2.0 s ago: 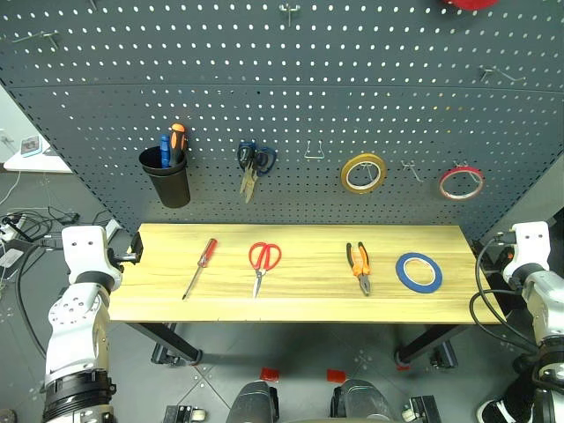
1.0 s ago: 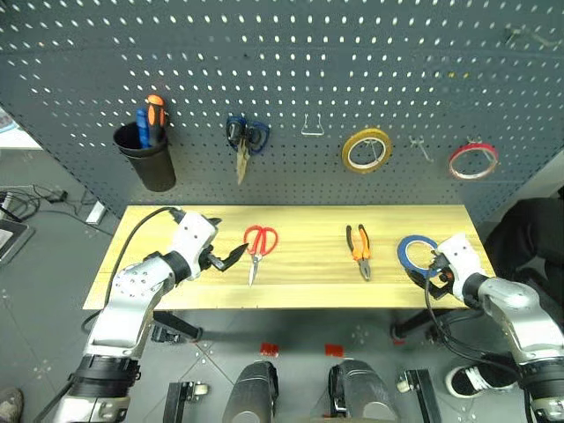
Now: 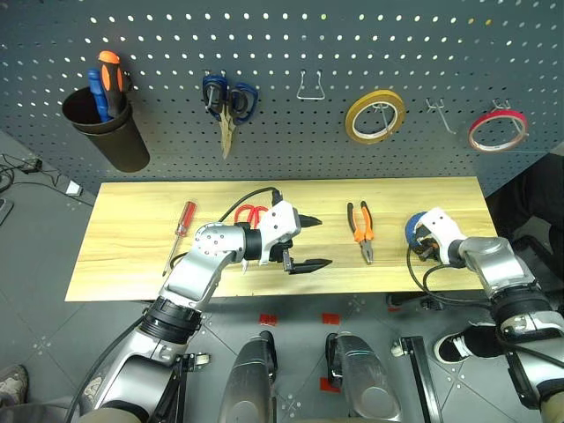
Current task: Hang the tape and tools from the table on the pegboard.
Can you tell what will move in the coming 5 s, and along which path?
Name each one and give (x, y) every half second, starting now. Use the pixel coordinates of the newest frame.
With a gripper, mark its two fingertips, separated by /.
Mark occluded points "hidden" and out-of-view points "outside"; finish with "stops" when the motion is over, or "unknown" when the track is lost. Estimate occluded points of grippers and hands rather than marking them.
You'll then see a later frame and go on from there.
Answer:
blue tape roll: (428, 234) (444, 180) (446, 125) (428, 129) (428, 125) (421, 124) (421, 125) (417, 125) (426, 125) stops
orange-handled pliers: (362, 230) (360, 228) (360, 227) (357, 227) (355, 227) (352, 226) (344, 196) (330, 150) (298, 31) (288, 30) (292, 52)
red-handled screwdriver: (180, 234) (179, 234) (178, 235) (175, 236) (174, 236) (171, 237) (169, 237) (169, 237) (170, 237) hidden hidden
left gripper: (323, 222)/(332, 261) (311, 177)/(336, 212) (317, 148)/(347, 184) (279, 176)/(305, 210) (243, 206)/(257, 240) (237, 214)/(250, 249) (231, 204)/(250, 236) (218, 186)/(249, 214) (212, 131)/(256, 157) (227, 122)/(267, 148) (231, 125)/(272, 149)
right gripper: (413, 246)/(420, 240) (414, 205)/(421, 203) (410, 153)/(424, 145) (378, 199)/(418, 179) (344, 218)/(380, 210) (338, 228)/(360, 224) (331, 200)/(348, 197) (319, 155)/(334, 151) (279, 41)/(300, 39) (273, 38)/(292, 37) (280, 68)/(299, 64)

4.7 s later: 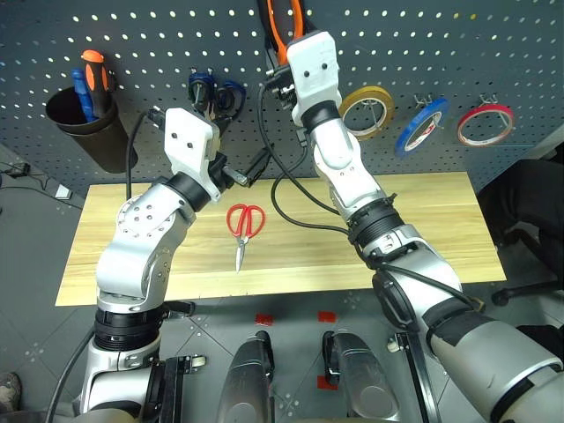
orange-handled pliers: (286, 44) (296, 57) (304, 66) (309, 71) stops
red-handled scissors: (244, 230) (247, 229) (248, 229) (248, 229) (248, 229) (245, 228) (244, 224) (252, 207) (244, 172) (214, 133) (211, 124)
left gripper: (232, 118)/(273, 144) (231, 130)/(272, 152) (222, 175)/(260, 187) (213, 233)/(246, 235) (229, 250)/(246, 251) (236, 245)/(244, 245) (235, 237)/(241, 238) (238, 223)/(244, 225) (227, 192)/(234, 196) (201, 160)/(209, 164) (198, 156)/(218, 165)
right gripper: (272, 57)/(292, 54) (285, 75)/(304, 71) (287, 116)/(316, 106) (281, 189)/(315, 167) (273, 241)/(297, 210) (273, 247)/(296, 215) (276, 248)/(298, 217) (277, 244)/(300, 211) (279, 228)/(303, 191) (283, 190)/(315, 150) (282, 177)/(316, 137)

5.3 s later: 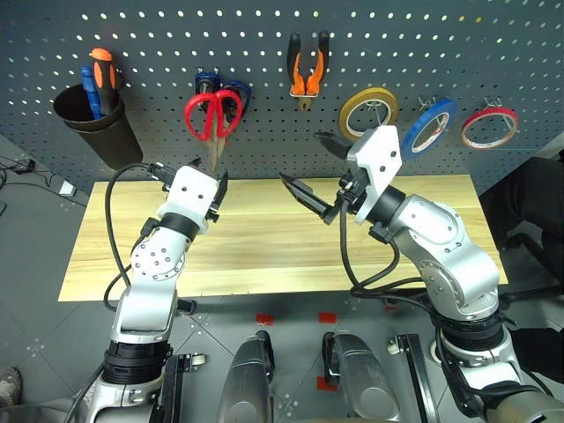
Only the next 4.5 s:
blue tape roll: (428, 129) (423, 127) (429, 116) (428, 114) (428, 119) (416, 140) (412, 144) (410, 146) stops
orange-handled pliers: (307, 71) (303, 71) (302, 54) (300, 50) (306, 56) (305, 86) (305, 92) (304, 95) stops
red-handled scissors: (213, 123) (213, 122) (206, 108) (203, 106) (208, 109) (220, 130) (224, 134) stops
red-handled screwdriver: hidden (174, 233) (167, 229) (167, 229) (166, 223) (139, 145) (112, 84) (93, 46) (107, 85) (131, 117)
left gripper: (199, 158)/(227, 171) (148, 240)/(189, 242) (150, 219)/(185, 220) (161, 221)/(176, 225) (162, 215)/(176, 221) (129, 152)/(155, 154) (102, 86)/(127, 92) (85, 45)/(108, 52) (103, 80)/(137, 91) (132, 111)/(178, 127)
right gripper: (279, 173)/(314, 134) (268, 237)/(295, 205) (235, 226)/(267, 193) (239, 222)/(271, 190) (256, 207)/(285, 168) (264, 161)/(300, 119) (247, 164)/(283, 118) (229, 167)/(263, 118) (245, 165)/(281, 123) (265, 163)/(305, 130)

